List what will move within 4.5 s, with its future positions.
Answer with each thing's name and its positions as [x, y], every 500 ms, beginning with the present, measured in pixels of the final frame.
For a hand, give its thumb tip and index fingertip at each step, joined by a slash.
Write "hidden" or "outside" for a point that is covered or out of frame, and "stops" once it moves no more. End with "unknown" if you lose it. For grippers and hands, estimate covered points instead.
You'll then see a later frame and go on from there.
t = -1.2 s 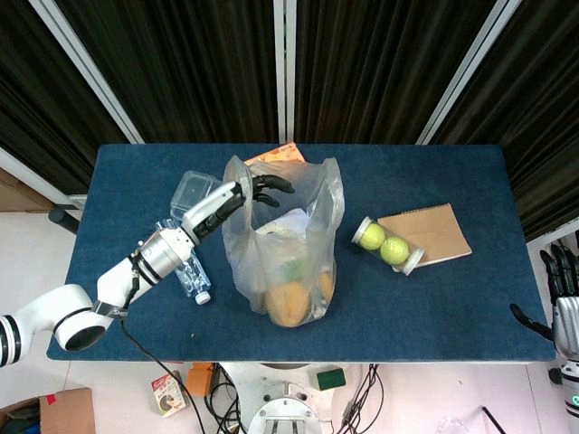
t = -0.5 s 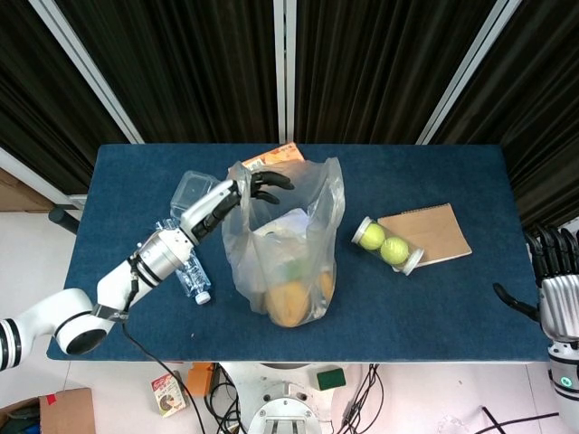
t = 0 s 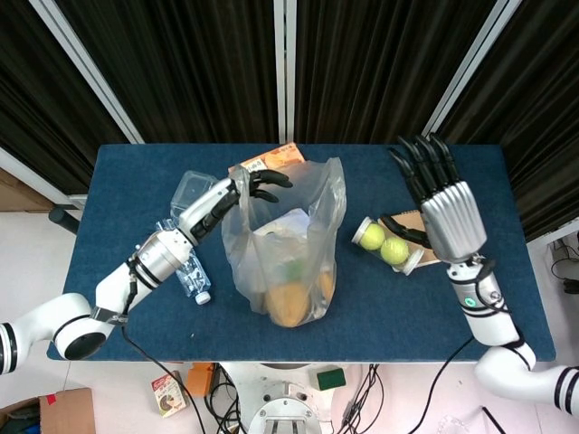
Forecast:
translucent plastic bag of groceries: [284, 242] [283, 243] [282, 245] [281, 246] [281, 247] [283, 250] [283, 245] [280, 236] [280, 233] [301, 236]
left robot hand: [233, 182]/[292, 185] [234, 182]/[293, 186] [242, 186]/[299, 188] [254, 194]/[308, 192] [267, 192]/[316, 193] [288, 191]/[333, 198] [275, 183]/[336, 197] [244, 159]/[320, 183] [231, 147]/[315, 173] [240, 150]/[322, 176]
right robot hand: [382, 217]/[390, 149] [323, 192]/[319, 123] [304, 190]/[294, 113] [295, 186]/[278, 98] [281, 174]/[267, 93] [274, 163]/[258, 81] [285, 159]/[276, 75] [312, 165]/[309, 80] [345, 175]/[346, 98] [380, 204]/[386, 125]

